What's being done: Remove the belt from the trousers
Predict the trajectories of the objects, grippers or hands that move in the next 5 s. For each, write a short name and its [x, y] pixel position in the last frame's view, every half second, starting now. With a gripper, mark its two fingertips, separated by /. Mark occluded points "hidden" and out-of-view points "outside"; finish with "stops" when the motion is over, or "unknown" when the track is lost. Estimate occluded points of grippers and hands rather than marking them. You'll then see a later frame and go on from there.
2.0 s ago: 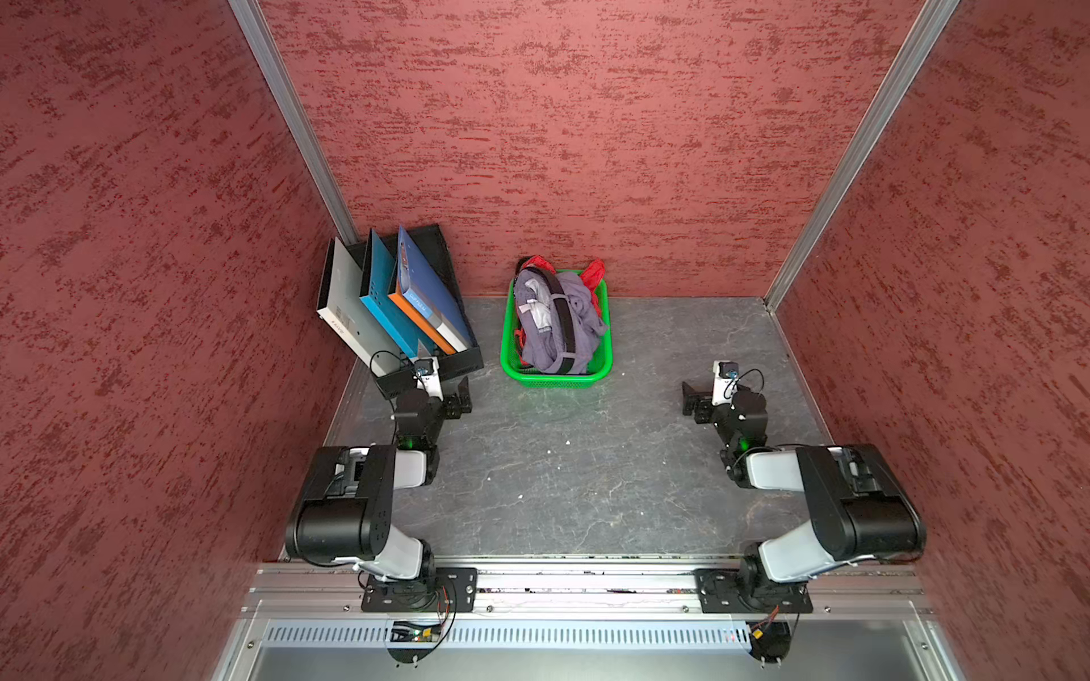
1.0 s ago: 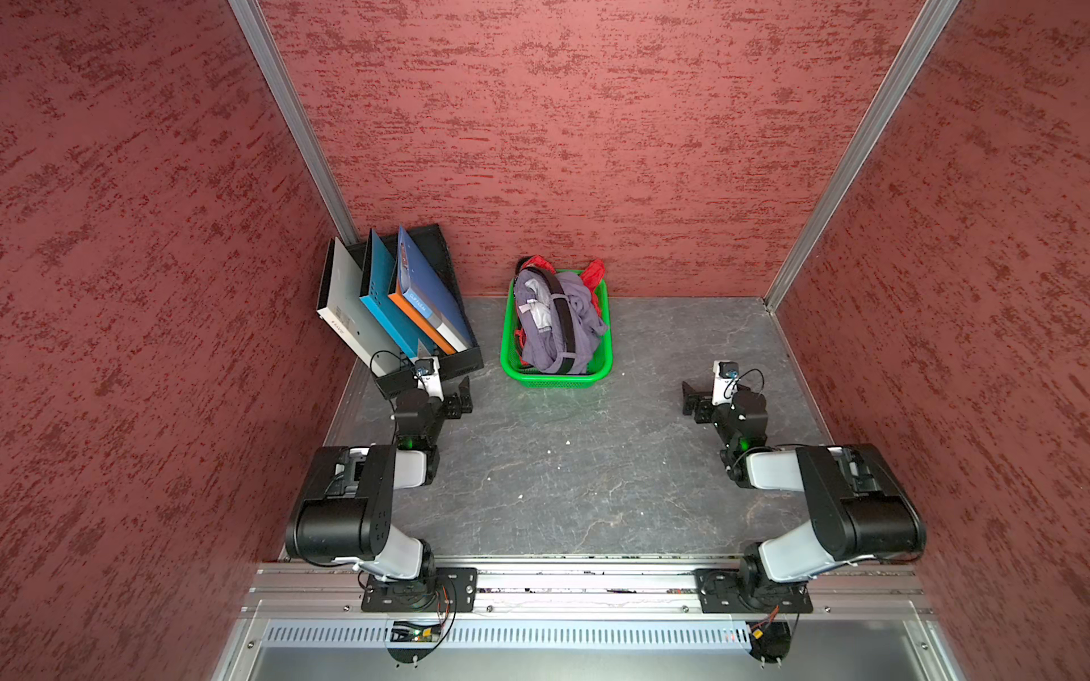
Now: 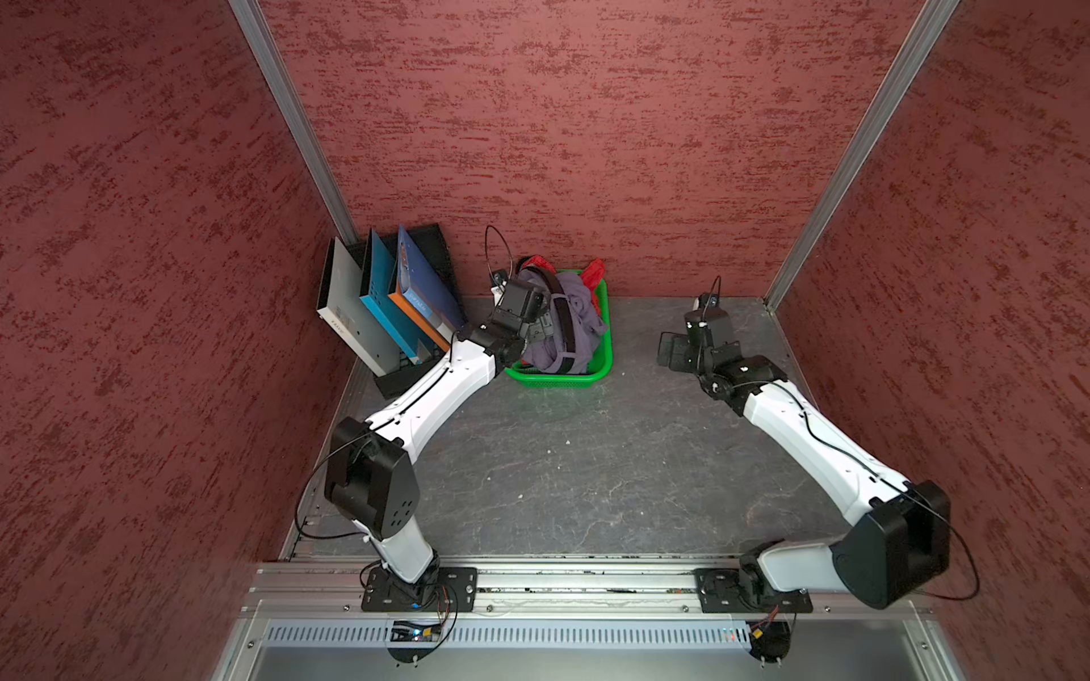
purple trousers: [559, 323] [559, 323] [559, 323] [558, 322] [539, 298] [515, 266] [521, 266] [523, 270] [527, 272] [530, 264] [493, 281]
black belt: [547, 313] [547, 313] [547, 313] [548, 313] [513, 282] [465, 231] [470, 212] [461, 200] [452, 197] [451, 207] [431, 205]
green plastic basket: [557, 330] [557, 330] [557, 330] [557, 330] [557, 330] [558, 331] [562, 332] [619, 327] [694, 330] [725, 332] [729, 329]
red garment with belt: [559, 312] [559, 312] [559, 312] [559, 312] [558, 314] [558, 316] [562, 315] [619, 307] [697, 306] [733, 312] [742, 311]
robot's left gripper: [499, 327]/[540, 315] [481, 321]/[523, 306] [520, 308]/[557, 293] [564, 302]/[564, 302] [553, 238]/[557, 237] [483, 178]/[489, 178] [521, 122]/[529, 123] [477, 107]/[485, 107] [466, 110]/[474, 110] [461, 118]/[470, 118] [321, 83]/[332, 81]
robot's right gripper: [665, 342]/[711, 347] [664, 336]/[705, 344] [628, 353]/[667, 353] [618, 360]/[652, 356] [613, 349]/[643, 350] [593, 336]/[615, 339] [606, 351]/[625, 352] [652, 350]/[657, 351] [742, 358]/[747, 360] [743, 376]/[750, 383] [711, 347]/[732, 357]

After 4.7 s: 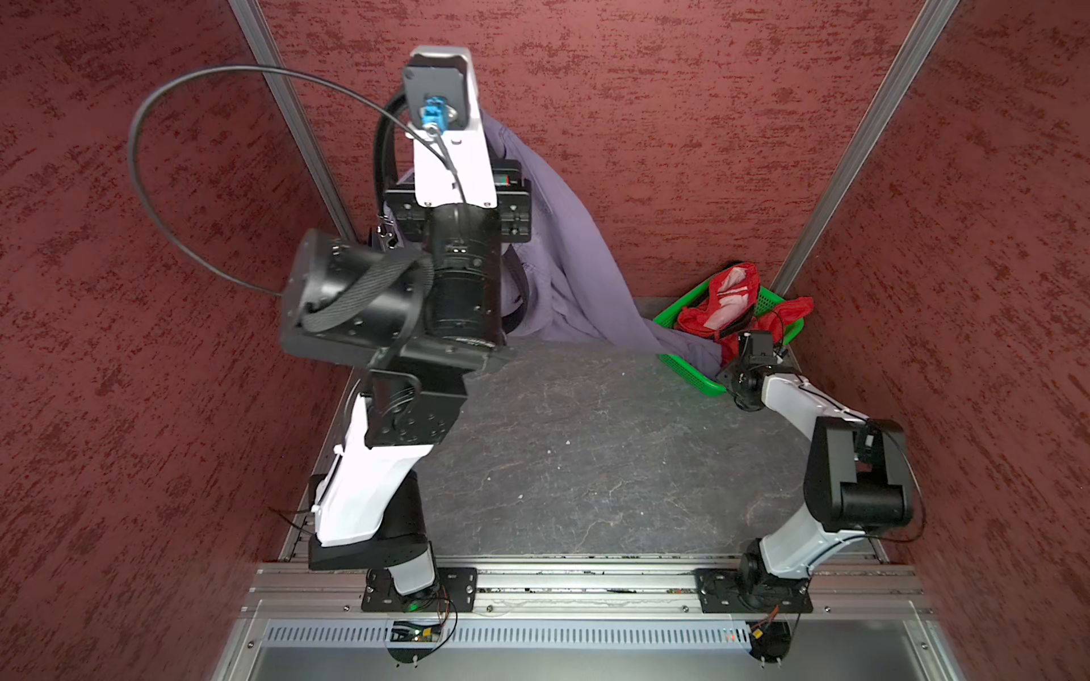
purple trousers: [530, 259] [469, 295] [409, 332] [454, 344] [499, 356] [536, 371] [538, 394] [529, 409] stops
black belt: [451, 213] [417, 200] [383, 187] [447, 230] [510, 274] [559, 316] [555, 358] [553, 383] stops
green plastic basket: [729, 330] [730, 328] [731, 325] [732, 323] [734, 320] [733, 316] [726, 307] stops
robot's left gripper: [464, 114]/[474, 114] [292, 76]/[302, 73] [438, 111]/[447, 110] [509, 165]/[516, 165] [502, 162]/[508, 162] [600, 247]/[605, 247] [573, 310]/[577, 308] [565, 340]/[579, 322] [519, 292]/[520, 290] [475, 419]/[488, 403] [464, 431]/[477, 409]
robot's right gripper: [725, 374]/[746, 392] [694, 359]/[708, 363] [671, 365]/[685, 367] [666, 315]/[680, 318] [727, 377]/[740, 380] [729, 381]/[741, 385] [697, 357]/[712, 363] [600, 381]/[616, 378] [532, 384]/[548, 375] [519, 389]/[535, 378] [526, 412]/[532, 407]

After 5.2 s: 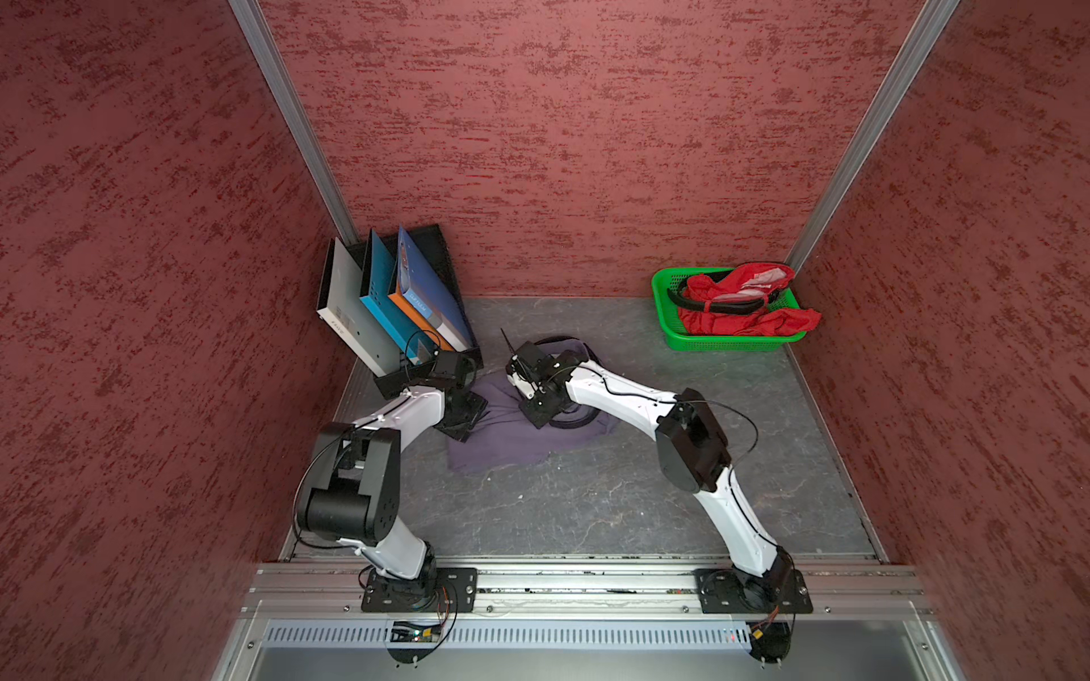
purple trousers: [526, 415] [545, 427] [557, 434] [559, 436] [558, 436] [550, 432] [523, 419] stops
black belt: [559, 381] [594, 418] [613, 440] [613, 443] [612, 442] [596, 430] [569, 398] stops
robot's left gripper: [470, 433]/[481, 412] [484, 408]/[495, 389] [468, 375]/[484, 356] [602, 346]/[602, 346] [634, 400]/[634, 400] [601, 400]/[601, 400] [532, 379]/[532, 379] [461, 391]/[477, 371] [496, 412]/[510, 392] [499, 431]/[513, 413] [500, 411]/[513, 395]
robot's right gripper: [538, 414]/[539, 412] [580, 429]/[581, 427] [587, 496]/[601, 483] [661, 477]/[662, 477] [670, 510]/[671, 510] [641, 462]/[642, 463] [615, 371]/[618, 372] [557, 390]/[568, 385] [549, 411]/[560, 403] [534, 425]/[546, 416] [537, 424]/[548, 415]

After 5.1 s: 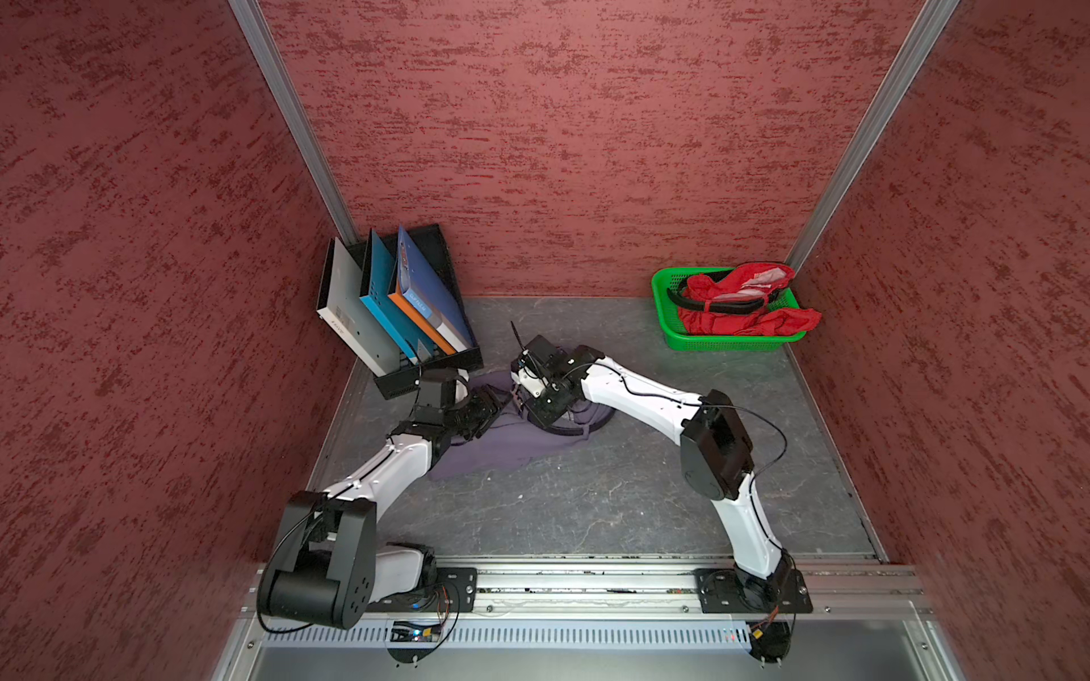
black belt: [565, 393] [565, 393] [566, 394] [567, 395] [575, 390] [589, 389] [593, 392] [596, 393] stops
robot's left gripper: [499, 412]/[511, 396] [492, 406]/[504, 391] [493, 415]/[506, 399] [498, 408]/[510, 393] [517, 403]/[528, 388] [539, 375]/[552, 362] [532, 395]/[544, 382] [548, 383]/[554, 372] [549, 384]/[559, 373] [556, 387]/[565, 376] [563, 390]/[571, 379]
robot's right gripper: [536, 419]/[547, 410] [540, 418]/[546, 412] [540, 423]/[547, 417] [544, 427]/[546, 425] [559, 411]/[560, 410] [558, 407]/[559, 407] [568, 412]/[569, 412] [576, 417]/[577, 417] stops

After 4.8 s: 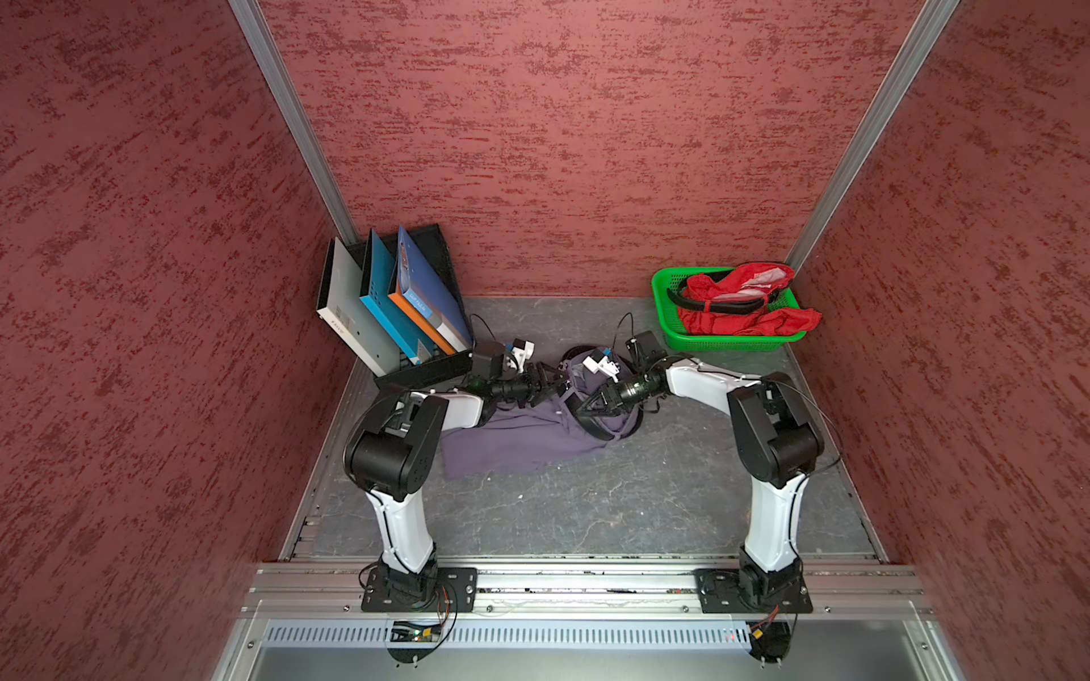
robot's left gripper: [560, 388]/[569, 377] [562, 387]/[569, 376] [561, 380]/[564, 375] [563, 391]/[568, 380] [568, 392]/[571, 381] [574, 395]/[576, 386] [558, 380]/[567, 373] [555, 380]/[566, 373] [552, 380]/[564, 373] [542, 394]/[552, 385] [531, 401]/[543, 386]
robot's right gripper: [579, 412]/[579, 412] [580, 418]/[581, 418] [581, 421]/[581, 422] [581, 420]/[582, 420] [583, 421]/[583, 422] [585, 429]/[585, 429] [590, 416]/[591, 416] [589, 424]/[589, 423] [588, 425]/[589, 425] [572, 433]/[573, 433] [568, 446]/[569, 446]

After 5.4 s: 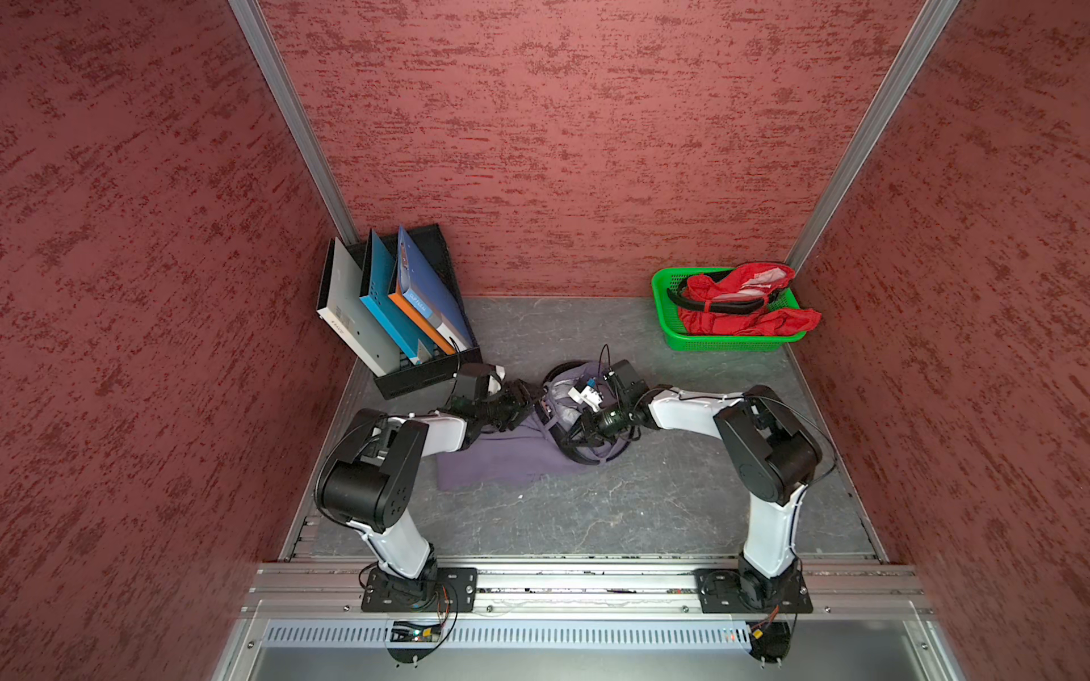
robot's left gripper: [533, 408]/[544, 392] [535, 407]/[543, 391] [536, 378]/[544, 364] [529, 393]/[540, 379] [528, 394]/[539, 379] [532, 400]/[541, 385] [536, 405]/[544, 389] [551, 398]/[561, 383] [548, 402]/[560, 388] [557, 395]/[568, 382] [562, 399]/[570, 388]
robot's right gripper: [563, 442]/[564, 442] [558, 425]/[559, 426] [562, 434]/[569, 440] [561, 385]/[576, 381] [552, 429]/[567, 422] [553, 433]/[558, 431] [560, 434]/[562, 434] stops

